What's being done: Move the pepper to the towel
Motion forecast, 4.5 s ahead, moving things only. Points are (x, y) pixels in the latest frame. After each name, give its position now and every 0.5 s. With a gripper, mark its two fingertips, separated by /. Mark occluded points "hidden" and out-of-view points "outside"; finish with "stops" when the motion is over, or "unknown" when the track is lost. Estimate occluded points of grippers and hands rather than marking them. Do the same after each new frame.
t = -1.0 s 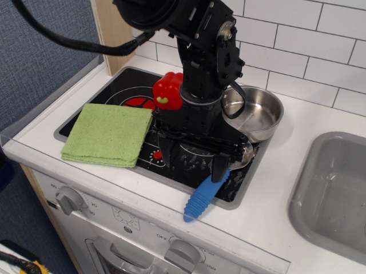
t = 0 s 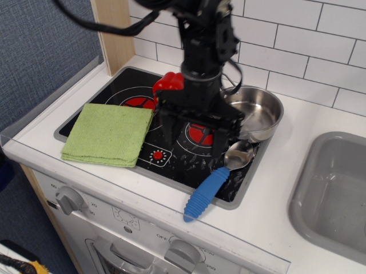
red bell pepper: (170, 91) (170, 91) (172, 90) (164, 84) (148, 74) (125, 89) (95, 122) (99, 130) (95, 151) (95, 151)
black robot gripper: (169, 145)/(217, 158) (160, 102)/(204, 111) (152, 90)/(193, 96) (140, 89)/(180, 96) (125, 83)/(164, 88) (100, 100)/(140, 107) (70, 134)/(110, 142) (74, 133)/(115, 142) (78, 118)/(118, 128) (83, 117)/(121, 130)

